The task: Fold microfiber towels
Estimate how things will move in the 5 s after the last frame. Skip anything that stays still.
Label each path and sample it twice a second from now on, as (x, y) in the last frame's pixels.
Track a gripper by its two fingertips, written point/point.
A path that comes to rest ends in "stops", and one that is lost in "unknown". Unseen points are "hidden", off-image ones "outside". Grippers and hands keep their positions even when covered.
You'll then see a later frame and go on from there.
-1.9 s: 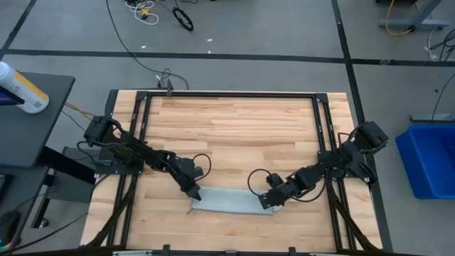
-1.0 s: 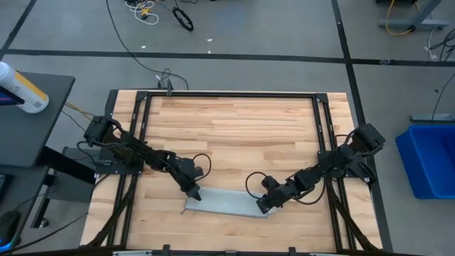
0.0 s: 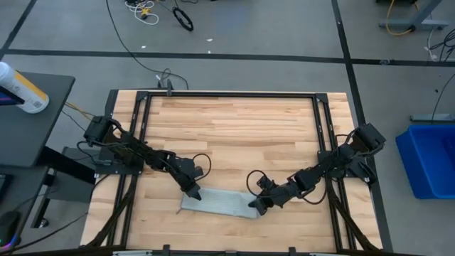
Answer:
light grey microfiber towel: (223, 203) (216, 199) (210, 197) (208, 197) (206, 197) (203, 198) (200, 198) (196, 199) stops
robot's left gripper: (199, 198)/(199, 198) (200, 198)/(200, 198) (201, 197)/(201, 197) (211, 182)/(211, 182) (196, 163)/(196, 163) (189, 157)/(189, 157) (188, 157)/(188, 157) (183, 152)/(183, 152) (171, 149)/(171, 149) (162, 142)/(162, 142) (162, 142)/(162, 142)
robot's right gripper: (249, 205)/(249, 204) (241, 195)/(241, 195) (232, 193)/(232, 192) (230, 193)/(230, 193) (224, 189)/(224, 189) (211, 195)/(211, 195) (197, 196)/(197, 196) (193, 195)/(193, 195) (192, 195)/(192, 195) (193, 195)/(193, 195) (194, 199)/(195, 198)

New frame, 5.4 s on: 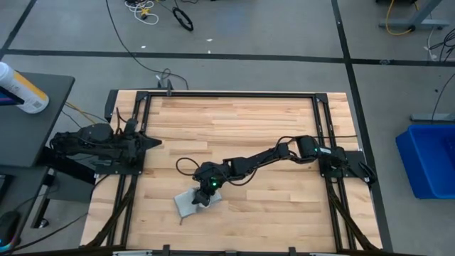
robot's left gripper: (162, 142)/(162, 142) (162, 142)/(162, 142) (162, 145)/(162, 145) (167, 156)/(167, 156) (179, 178)/(179, 178) (183, 203)/(183, 203) (186, 209)/(186, 209) stops
robot's right gripper: (192, 203)/(194, 199) (192, 205)/(194, 200) (201, 196)/(205, 190) (213, 191)/(218, 185) (223, 177)/(227, 171) (226, 179)/(230, 172) (223, 183)/(226, 177) (219, 190)/(222, 186) (216, 187)/(221, 184) (211, 194)/(217, 190) (212, 193)/(217, 189)

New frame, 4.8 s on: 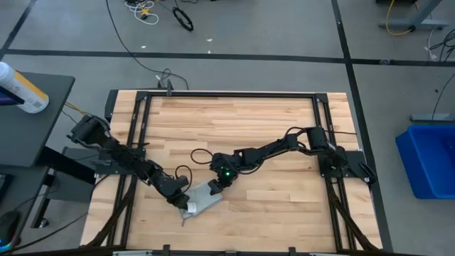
light grey microfiber towel: (199, 198) (199, 198) (200, 198) (196, 199) (196, 202) (195, 202) (193, 203) (191, 203) stops
robot's left gripper: (188, 209)/(188, 209) (188, 209)/(188, 209) (188, 209)/(188, 209) (188, 209)/(188, 209) (188, 209)/(188, 209) (188, 209)/(188, 209) (184, 209)/(184, 209) (179, 199)/(179, 199) (177, 201)/(177, 201) (182, 207)/(182, 207) (187, 202)/(187, 202)
robot's right gripper: (212, 193)/(217, 189) (213, 193)/(217, 189) (216, 192)/(216, 191) (207, 192)/(207, 192) (203, 201)/(204, 201) (203, 201)/(203, 201) (203, 201)/(203, 201) (200, 200)/(201, 200) (197, 198)/(197, 198) (194, 198)/(194, 198) (195, 203)/(195, 203)

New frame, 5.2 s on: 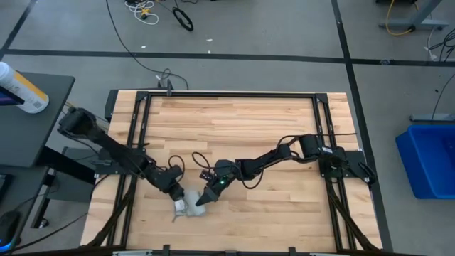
light grey microfiber towel: (190, 203) (188, 202) (186, 198) (187, 198) (189, 195) (189, 193) (188, 191) (188, 190) (179, 186) (176, 188) (172, 191)
robot's left gripper: (185, 196)/(185, 196) (181, 187)/(181, 187) (181, 200)/(181, 200) (190, 199)/(190, 199) (196, 193)/(196, 193) (197, 191)/(197, 191) (189, 193)/(189, 193) (186, 189)/(186, 189) (185, 184)/(185, 184) (175, 170)/(175, 170) (167, 162)/(167, 162)
robot's right gripper: (197, 205)/(197, 205) (195, 200)/(195, 200) (194, 194)/(194, 194) (194, 194)/(194, 194) (194, 195)/(194, 195) (195, 196)/(195, 196) (195, 192)/(195, 192) (195, 191)/(195, 191) (186, 182)/(186, 182) (183, 188)/(183, 188) (175, 188)/(175, 188)

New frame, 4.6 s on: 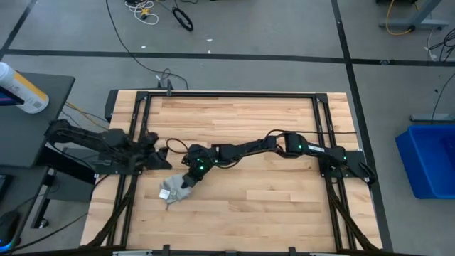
light grey microfiber towel: (176, 188) (172, 191) (177, 185) (195, 162) (200, 153) (199, 152) (200, 155) (198, 155) (195, 155) stops
robot's left gripper: (172, 168)/(172, 168) (166, 162)/(166, 162) (167, 163)/(167, 163) (168, 162)/(168, 162) (172, 164)/(172, 164) (177, 173)/(177, 173) (185, 168)/(185, 168) stops
robot's right gripper: (182, 187)/(182, 187) (176, 189)/(176, 189) (188, 180)/(188, 180) (210, 155)/(211, 155) (213, 146)/(213, 146) (210, 145)/(210, 145) (211, 150)/(211, 149) (206, 155)/(206, 155) (198, 154)/(198, 154) (193, 153)/(195, 151) (188, 151)/(192, 148)

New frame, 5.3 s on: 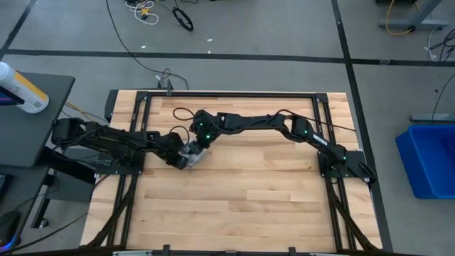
robot's left gripper: (186, 166)/(186, 166) (183, 167)/(183, 167) (176, 162)/(176, 162) (177, 158)/(177, 158) (176, 158)/(176, 158) (176, 158)/(176, 158) (176, 158)/(176, 158) (176, 158)/(176, 158) (179, 158)/(179, 158) (182, 161)/(182, 161) (189, 165)/(189, 165)
robot's right gripper: (188, 154)/(191, 152) (190, 152)/(190, 152) (192, 148)/(192, 148) (192, 161)/(192, 161) (192, 150)/(192, 149) (200, 143)/(200, 143) (196, 161)/(196, 161) (197, 158)/(197, 158) (224, 131)/(224, 131) (218, 131)/(221, 127) (202, 125)/(205, 124)

